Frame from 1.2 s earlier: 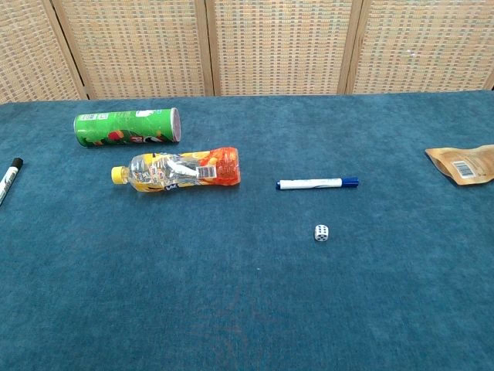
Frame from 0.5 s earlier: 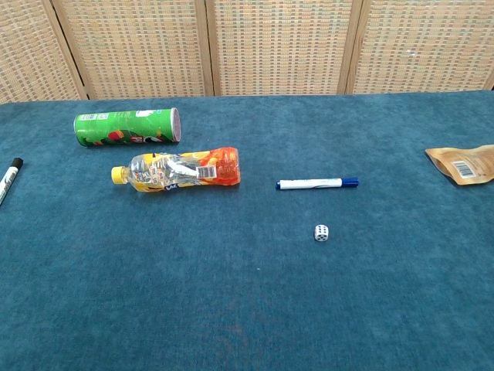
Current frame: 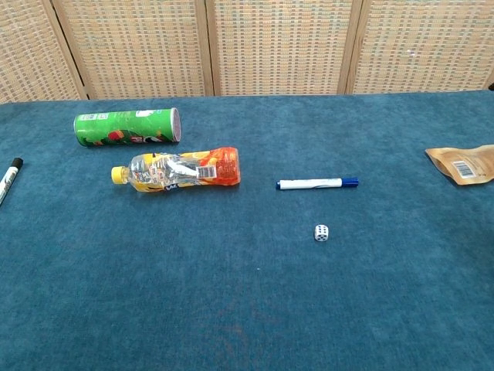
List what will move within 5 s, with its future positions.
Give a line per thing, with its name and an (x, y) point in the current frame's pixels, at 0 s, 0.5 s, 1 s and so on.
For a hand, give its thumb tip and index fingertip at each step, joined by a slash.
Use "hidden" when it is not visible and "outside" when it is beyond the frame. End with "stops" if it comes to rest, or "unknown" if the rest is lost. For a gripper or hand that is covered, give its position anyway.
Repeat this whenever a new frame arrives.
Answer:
small white die: (321, 233) (321, 233) (321, 233) (321, 233) (321, 233) (321, 233) (321, 233) (321, 233) (321, 233) (323, 233) (329, 209)
five-fingered robot hand: outside (420, 189)/(392, 133) (350, 218)/(331, 174) (338, 232)/(320, 196) (329, 240)/(314, 209) (323, 241)/(309, 213) (319, 241)/(308, 217) (320, 241)/(311, 219) (321, 243)/(314, 224) (321, 239)/(317, 226) (328, 214)/(323, 202)

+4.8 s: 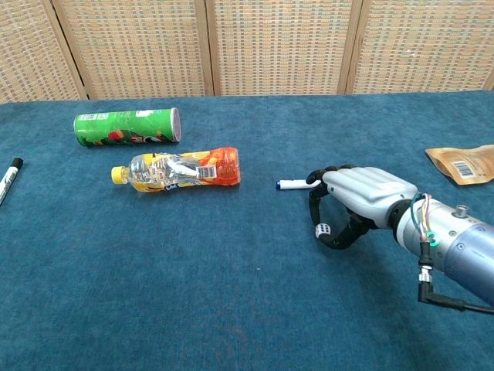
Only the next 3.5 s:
small white die: (323, 231) (339, 175) (353, 115) (350, 153) (336, 212) (331, 214) stops
five-fingered robot hand: (321, 237)/(317, 224) (337, 181)/(333, 168) (350, 121)/(346, 107) (361, 124)/(351, 102) (388, 139)/(368, 103) (447, 165)/(427, 125) (492, 184)/(475, 141) outside

